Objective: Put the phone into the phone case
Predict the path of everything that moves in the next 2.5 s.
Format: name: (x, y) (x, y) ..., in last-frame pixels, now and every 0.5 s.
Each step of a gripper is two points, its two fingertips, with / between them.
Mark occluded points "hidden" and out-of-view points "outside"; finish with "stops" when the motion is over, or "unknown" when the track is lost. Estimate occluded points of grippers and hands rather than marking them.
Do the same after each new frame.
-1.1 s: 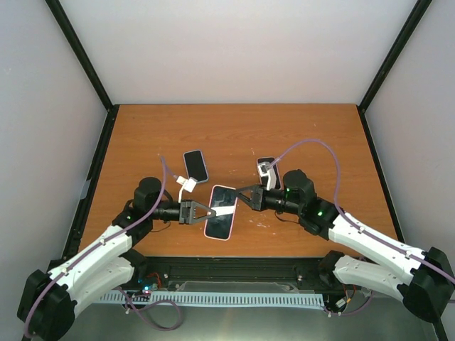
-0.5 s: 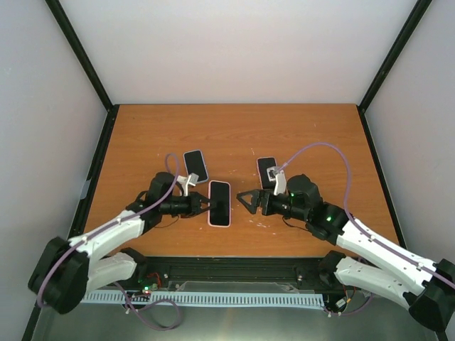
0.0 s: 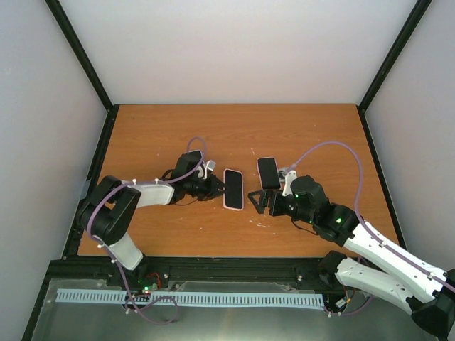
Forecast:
robot's left gripper: (228, 190)/(229, 189) (229, 192)/(232, 190) (221, 194)/(231, 187) (203, 180)/(220, 172) (179, 166)/(198, 161) (173, 171)/(190, 167)
robot's right gripper: (250, 194)/(271, 193) (251, 195)/(273, 194) (252, 194)/(274, 195) (258, 187)/(282, 187) (269, 176)/(294, 174) (276, 176)/(299, 175)

